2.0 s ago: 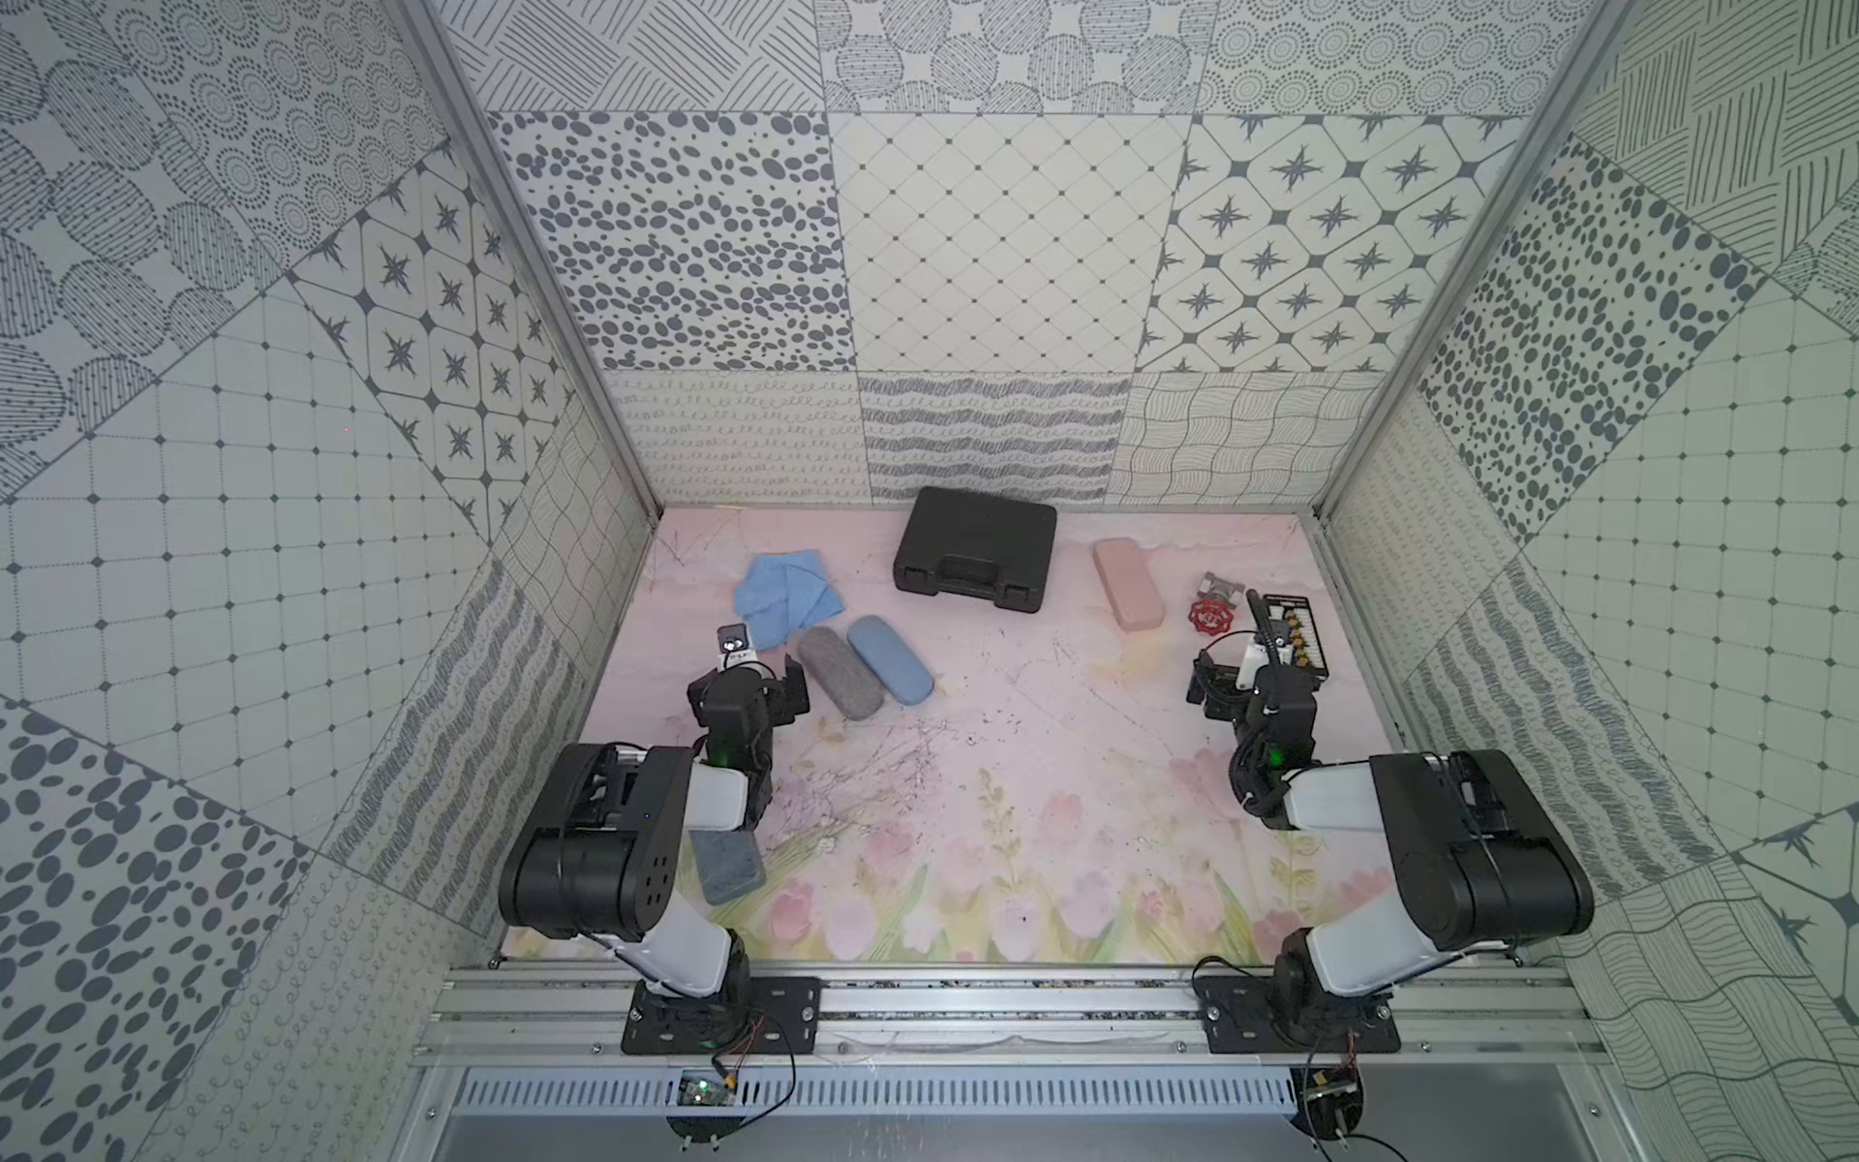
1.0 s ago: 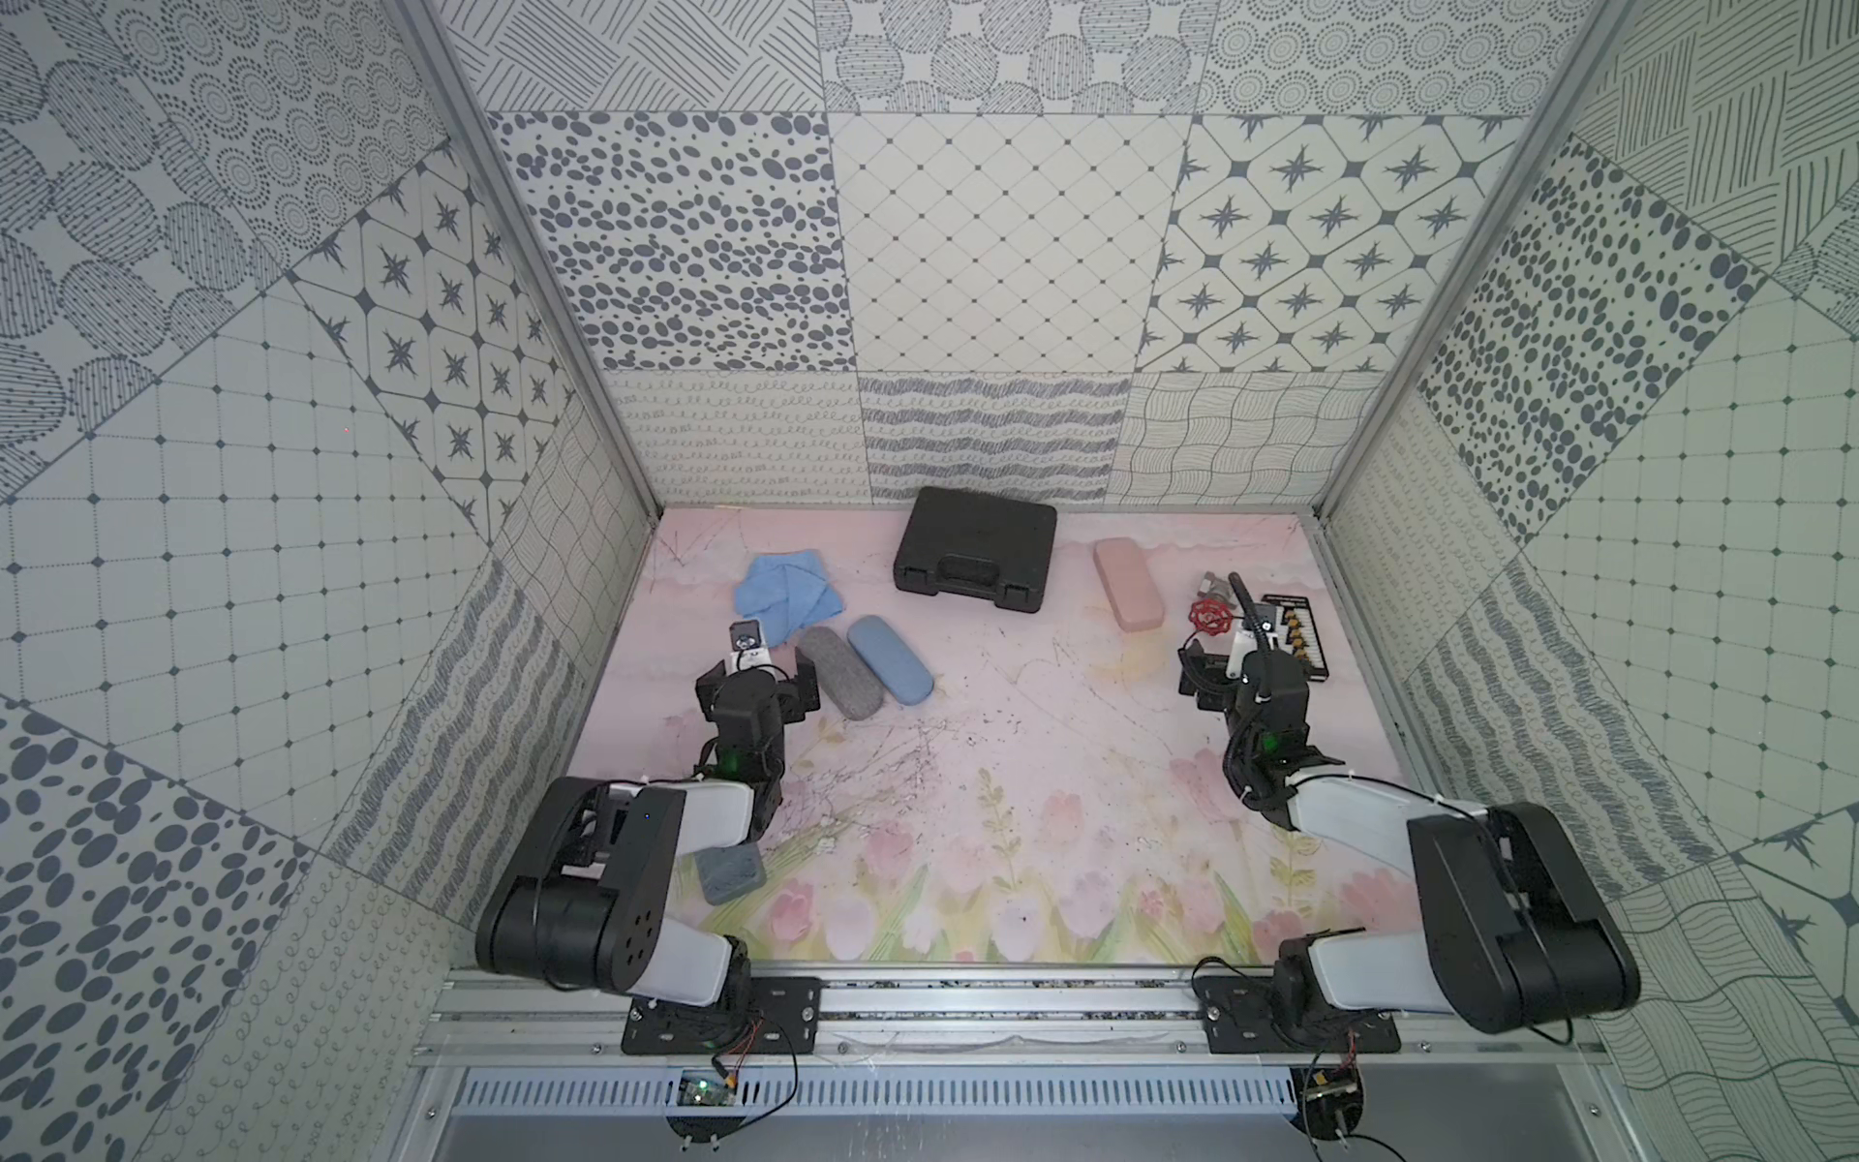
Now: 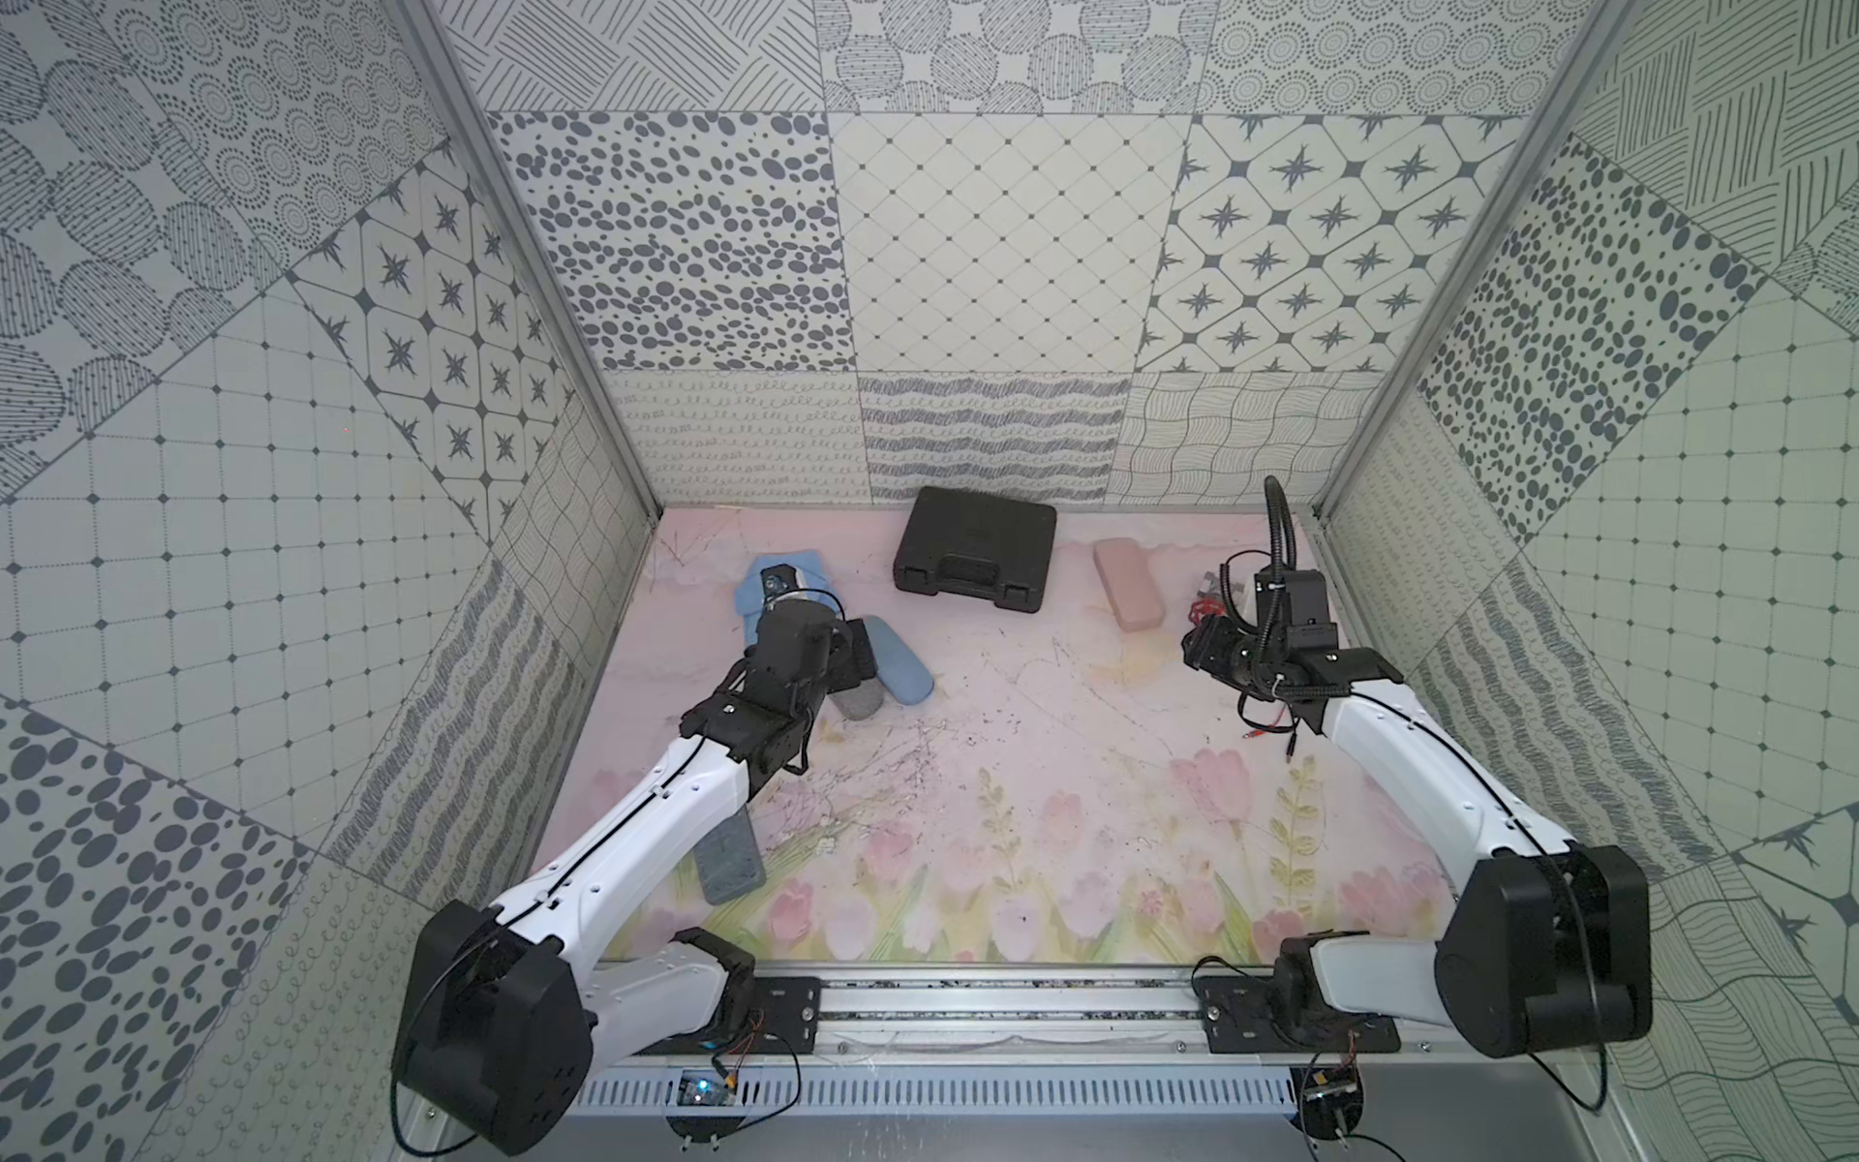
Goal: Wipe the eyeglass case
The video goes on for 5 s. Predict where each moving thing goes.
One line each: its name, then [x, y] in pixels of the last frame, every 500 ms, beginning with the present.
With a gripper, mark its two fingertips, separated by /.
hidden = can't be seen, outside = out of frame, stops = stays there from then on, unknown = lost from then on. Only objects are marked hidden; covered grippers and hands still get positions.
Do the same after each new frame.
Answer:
pink eyeglass case: [1127, 581] [1127, 581] [1127, 581] [1125, 589] [1105, 644] [1051, 744] stops
blue cloth: [784, 596] [784, 596] [784, 596] [784, 596] [784, 597] [784, 602] [784, 601] [840, 564] [1001, 659] [1162, 755] [1150, 767]
robot's left gripper: [794, 644]/[860, 628] [838, 671]/[898, 659] [815, 667]/[874, 649] [781, 648]/[838, 621] [770, 618]/[823, 590] [773, 602]/[814, 584] [789, 604]/[791, 603] [846, 562]/[848, 561] [1110, 641]/[1112, 641] [1148, 748]/[1165, 749] [1100, 726]/[1137, 731]
robot's right gripper: [1181, 641]/[1220, 659] [1133, 587]/[1191, 602] [1116, 574]/[1173, 583] [1105, 577]/[1155, 585] [1082, 642]/[1131, 651] [1023, 740]/[1075, 750] [1019, 723]/[1087, 731] [1094, 685]/[1158, 703] [1184, 684]/[1222, 705] [1202, 700]/[1217, 708] [1160, 716]/[1194, 728]

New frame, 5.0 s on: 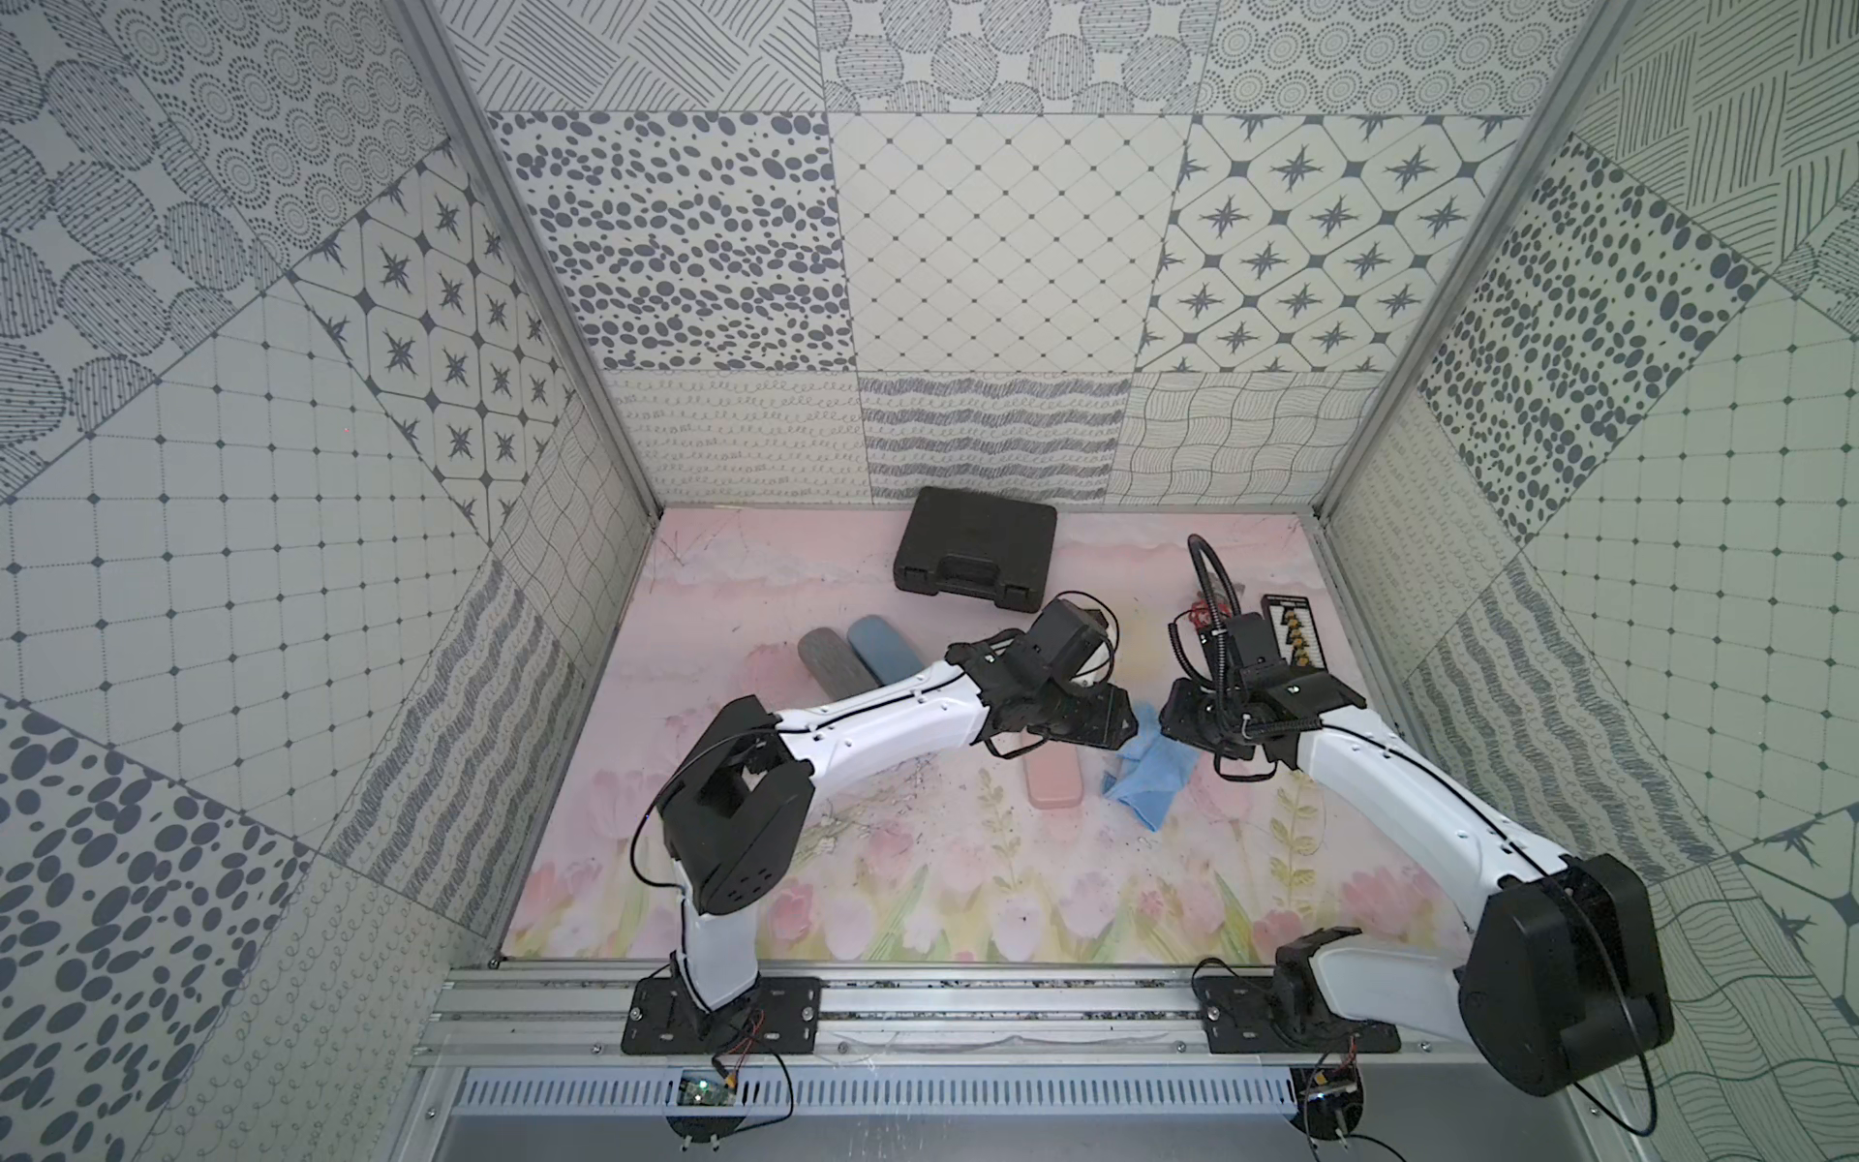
pink eyeglass case: [1049, 744] [1049, 744] [1040, 744] [1005, 744] [1005, 744] [1009, 745] [1015, 749] [1034, 779] [1037, 784] [1028, 790] [1023, 795]
blue cloth: [1150, 767] [1136, 773] [1120, 774] [1071, 786] [1126, 756] [1124, 760] [1124, 763] [1130, 761] [1133, 764] [1104, 758] [1075, 773]
robot's left gripper: [1100, 726]/[1137, 731] [972, 705]/[1044, 715] [955, 731]/[1006, 735] [926, 757]/[986, 757] [950, 746]/[1013, 767] [963, 752]/[1015, 782] [972, 756]/[1011, 786] [989, 785]/[1025, 820] [976, 796]/[1024, 842] [978, 806]/[1013, 840] [974, 811]/[1009, 847]
robot's right gripper: [1160, 716]/[1194, 728] [1127, 768]/[1169, 774] [1113, 769]/[1123, 771] [1072, 780]/[1081, 783] [1126, 761]/[1135, 765] [1122, 760]/[1131, 763] [1124, 765]/[1133, 769] [1130, 760]/[1139, 764] [1138, 764]/[1148, 767] [1104, 761]/[1114, 763] [1035, 778]/[1044, 782]

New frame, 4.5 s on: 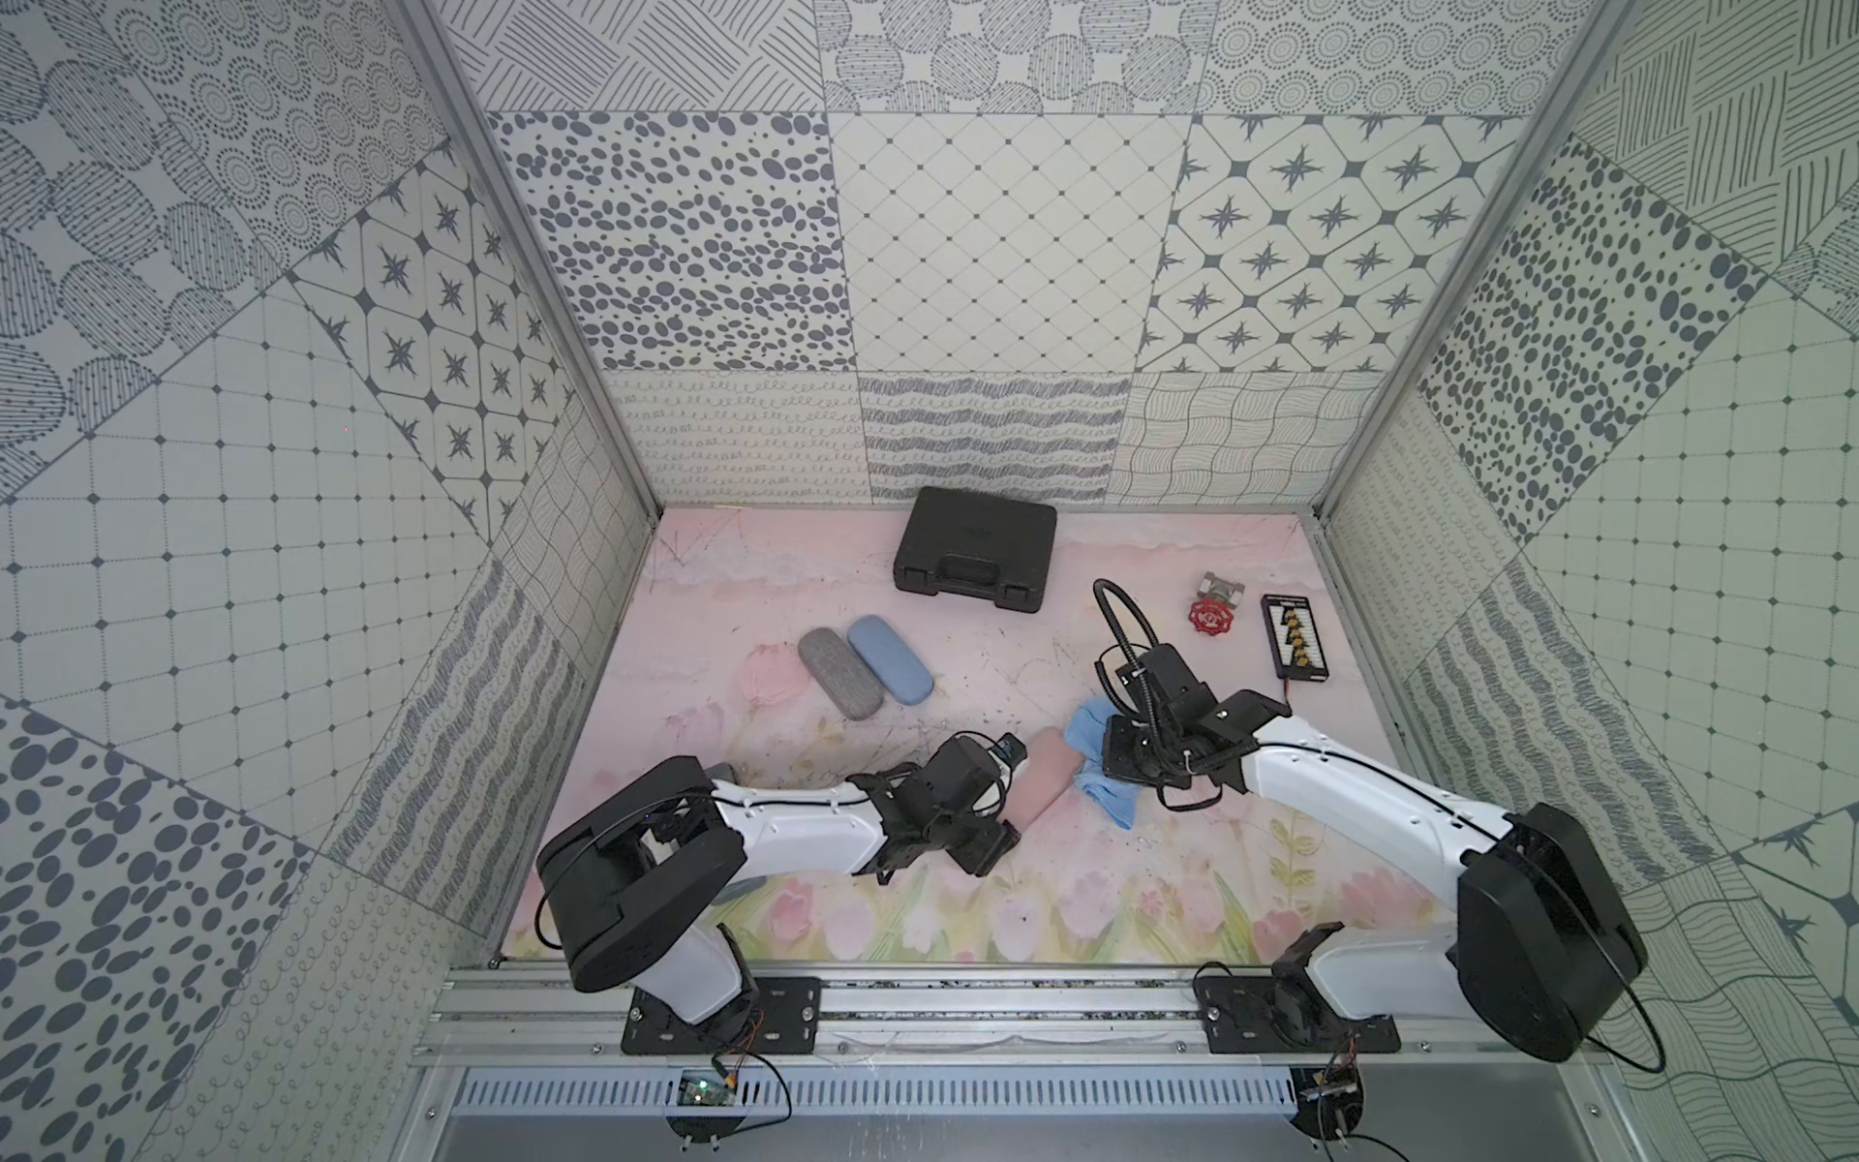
blue cloth: [1104, 758] [1075, 773] [1046, 787] [1038, 785] [1045, 772] [1051, 758] [1036, 783] [1062, 760] [1081, 759] [1046, 783] [1039, 775]
robot's right gripper: [1104, 761]/[1114, 763] [1035, 778]/[1044, 782] [1069, 750]/[1079, 750] [1098, 752]/[1108, 753] [1038, 790]/[1046, 792] [1058, 758]/[1067, 758] [1064, 768]/[1074, 769] [1031, 797]/[1039, 798] [1077, 754]/[1086, 754] [1081, 769]/[1090, 771] [1030, 793]/[1039, 794]

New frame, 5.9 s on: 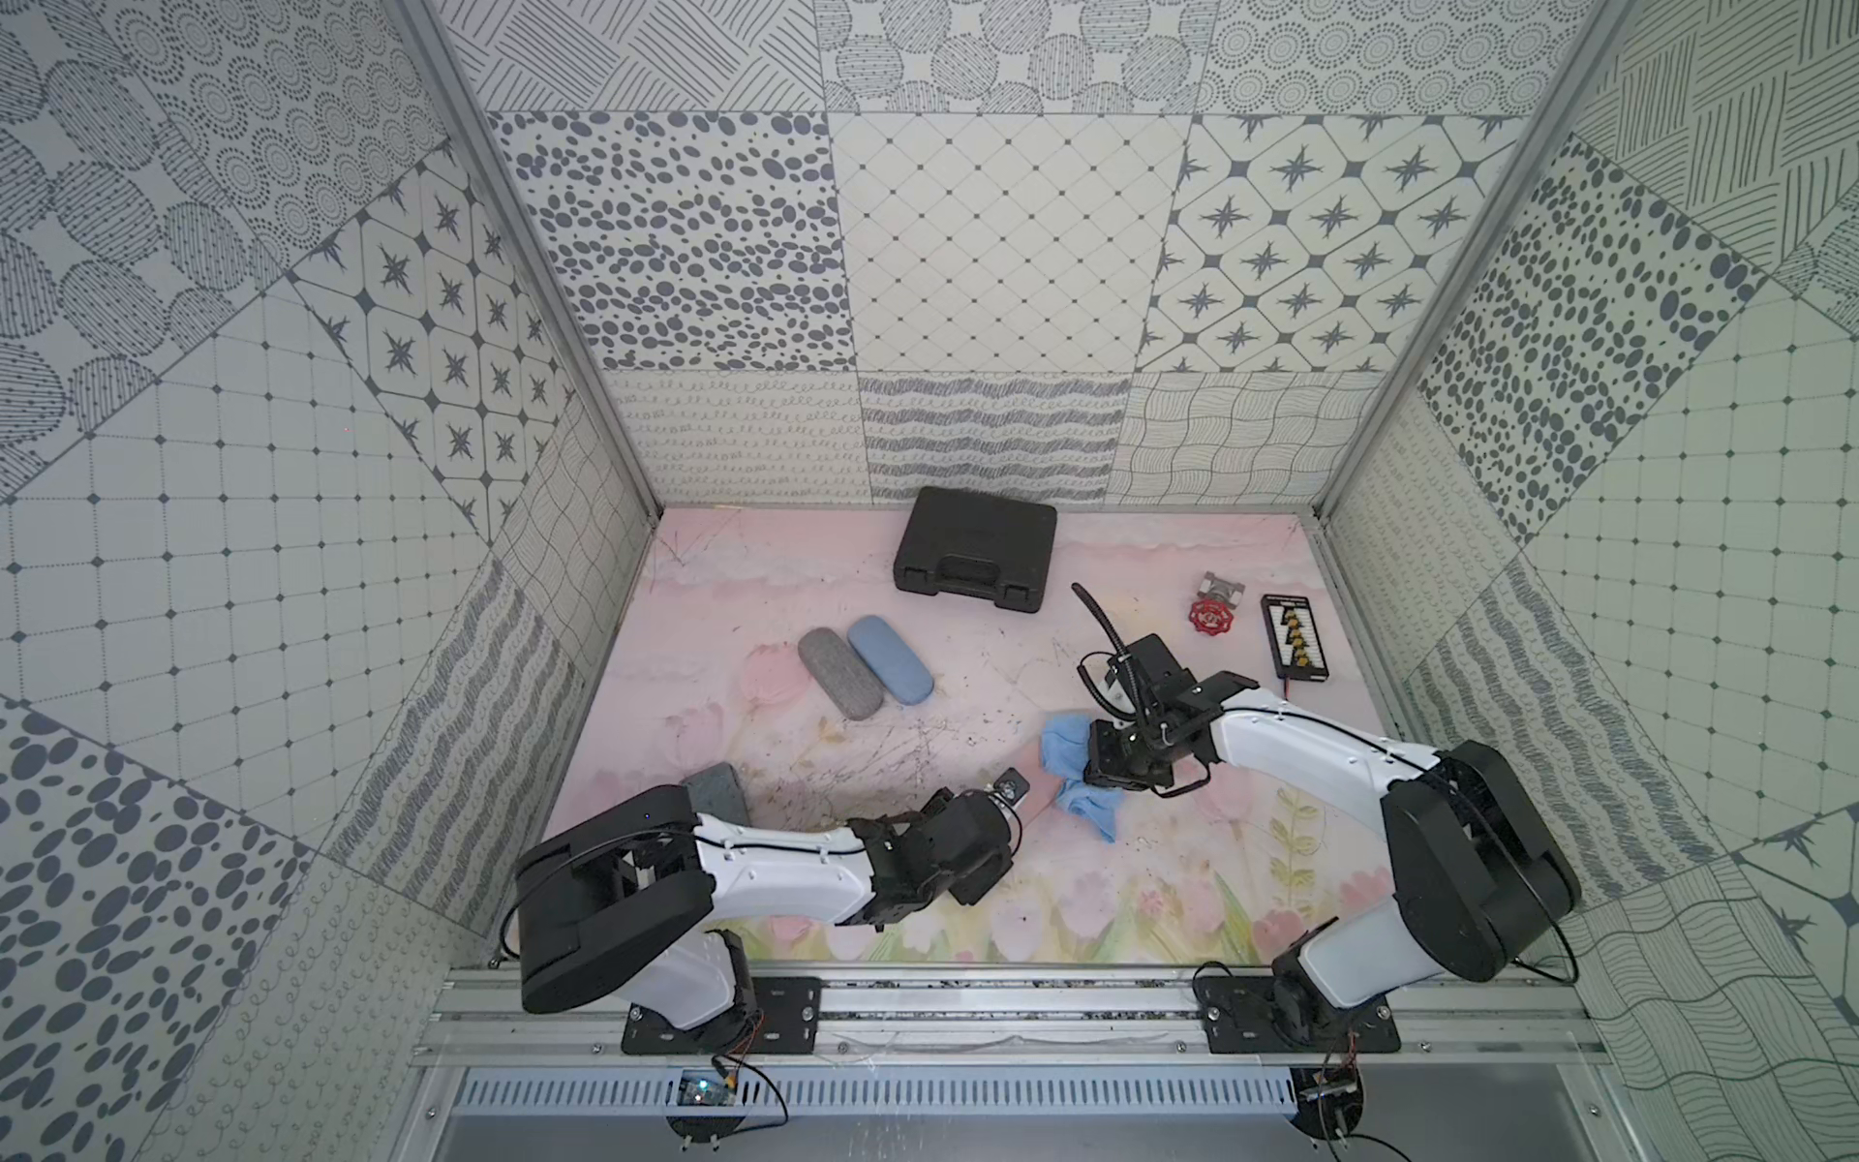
blue cloth: [1081, 773] [1086, 736] [1067, 727] [1009, 767] [1063, 747] [1110, 749] [1099, 795] [1089, 800] [1076, 776] [1077, 742] [1127, 757]
robot's left gripper: [966, 809]/[1003, 852] [1000, 809]/[1028, 857] [1000, 810]/[1026, 858] [994, 810]/[1025, 857] [989, 811]/[1024, 857] [987, 817]/[1028, 854] [1002, 820]/[1046, 850] [1000, 813]/[1045, 842] [1000, 815]/[1044, 844] [996, 820]/[1038, 850] [991, 825]/[1047, 860]
robot's right gripper: [1085, 776]/[1094, 778] [987, 740]/[996, 737] [1079, 733]/[1088, 732] [1022, 768]/[1030, 768] [1094, 732]/[1102, 730] [1100, 797]/[1108, 797] [1097, 787]/[1106, 788] [1055, 824]/[1065, 826] [1086, 736]/[1096, 736] [1079, 743]/[1088, 744] [1135, 749]/[1145, 749]

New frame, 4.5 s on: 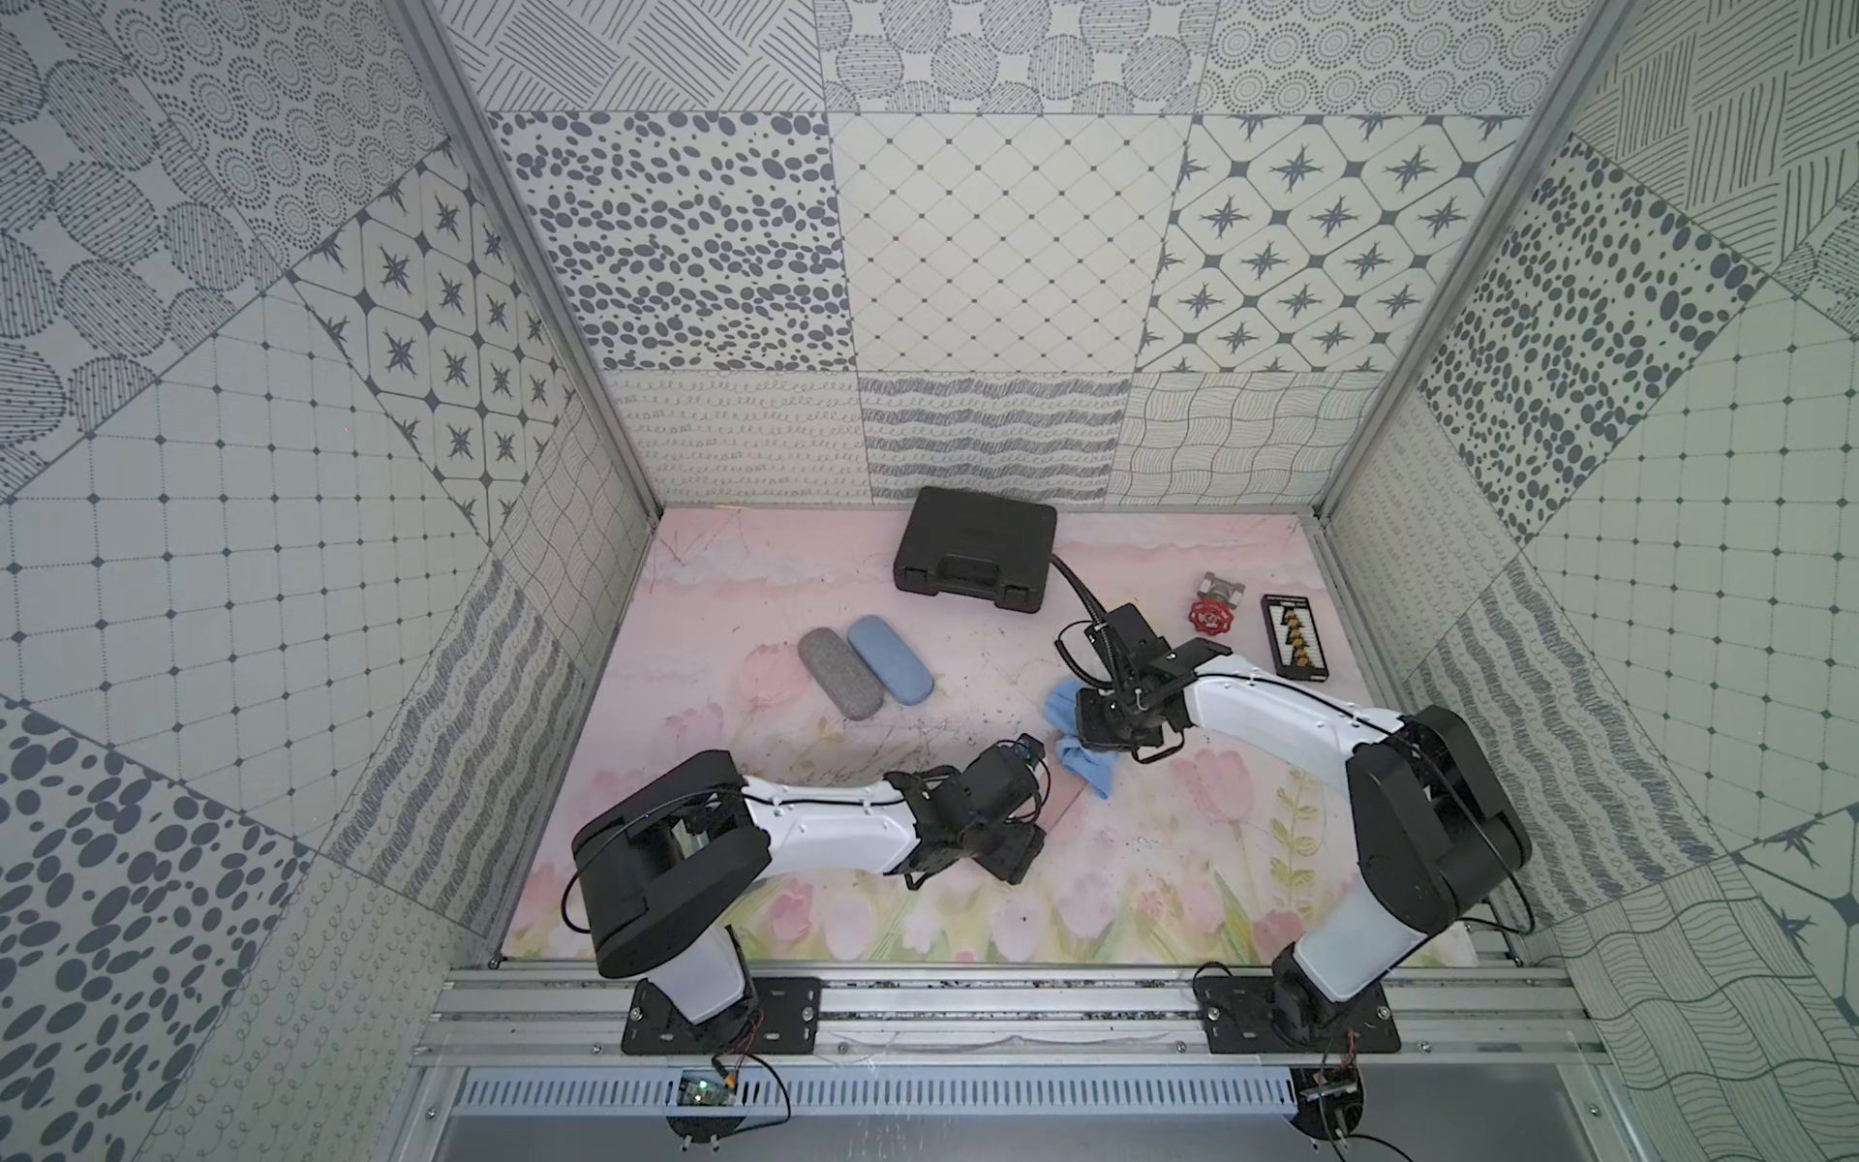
blue cloth: [1081, 738] [1130, 758] [1060, 738] [1096, 726] [1115, 834] [1092, 834] [1104, 764] [1130, 745] [1142, 752] [1144, 747] [1101, 755]
robot's left gripper: [995, 821]/[1038, 851] [990, 826]/[1047, 861] [1013, 858]/[1068, 885] [1009, 781]/[1074, 818] [967, 732]/[1017, 745] [973, 757]/[1016, 762] [963, 812]/[1003, 813] [975, 781]/[1021, 798] [975, 777]/[1026, 819] [967, 780]/[1014, 830] [975, 790]/[1007, 826]
robot's right gripper: [1089, 736]/[1099, 736] [1133, 759]/[1143, 759] [1057, 742]/[1065, 744] [1106, 707]/[1115, 709] [1106, 838]/[1116, 842] [1087, 835]/[1096, 840] [1098, 748]/[1107, 752] [1133, 741]/[1142, 743] [1140, 750]/[1150, 752] [1137, 748]/[1146, 751] [1095, 760]/[1104, 762]

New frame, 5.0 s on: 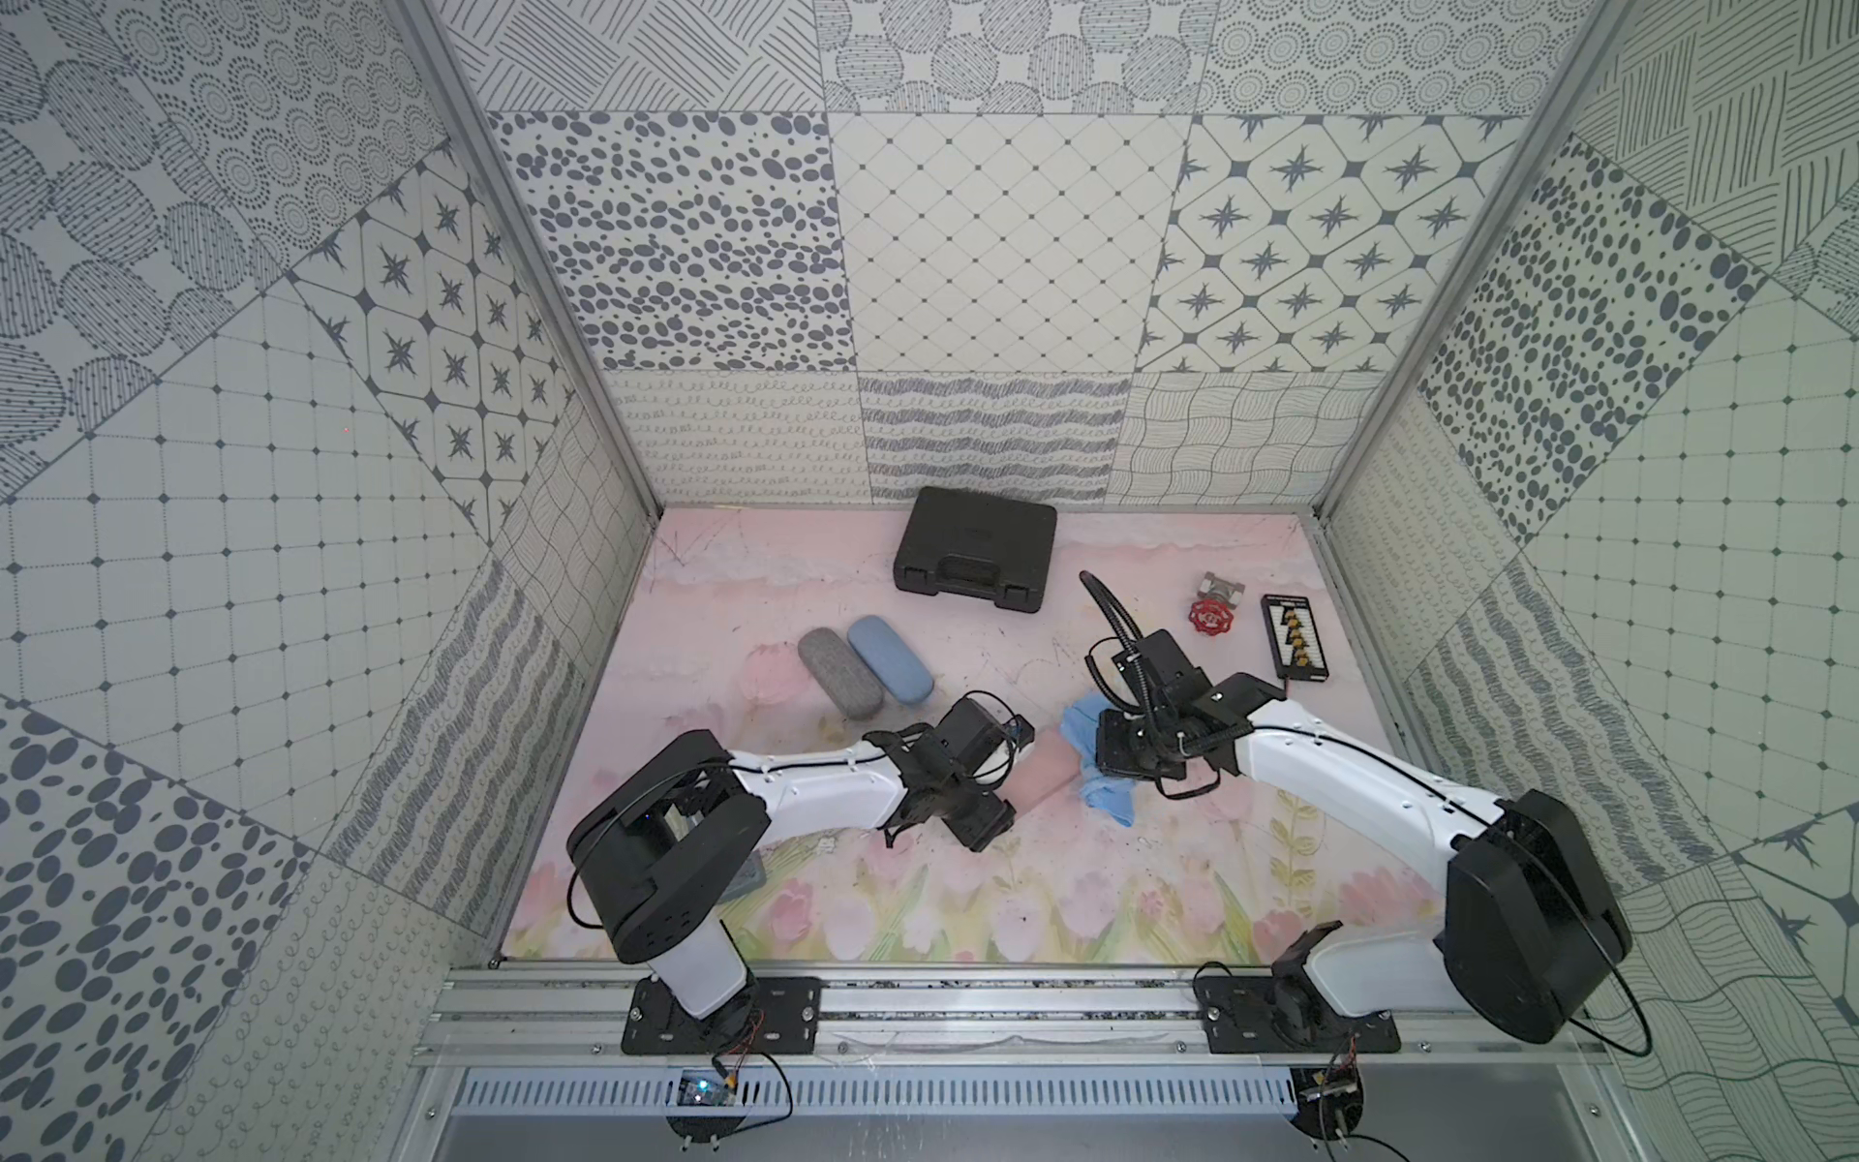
pink eyeglass case: [1028, 779] [1030, 791] [1032, 798] stops
blue cloth: [1101, 755] [1104, 750] [1103, 747] [1098, 749] [1057, 758] [1072, 741] [1110, 747] [1049, 787] [1061, 729] [1020, 743] [1101, 749]
robot's left gripper: [975, 790]/[1007, 826] [972, 806]/[1007, 844] [976, 812]/[1012, 848] [982, 810]/[1019, 844] [983, 816]/[1021, 850] [981, 827]/[1018, 866] stops
robot's right gripper: [1095, 760]/[1104, 762] [1021, 796]/[1029, 800] [1076, 750]/[1086, 750] [1098, 751]/[1107, 753] [1046, 785]/[1055, 788] [1073, 743]/[1083, 743] [1112, 747]/[1122, 749] [1044, 791]/[1053, 792] [1101, 727]/[1110, 728] [990, 793]/[999, 792] [1099, 767]/[1108, 769]

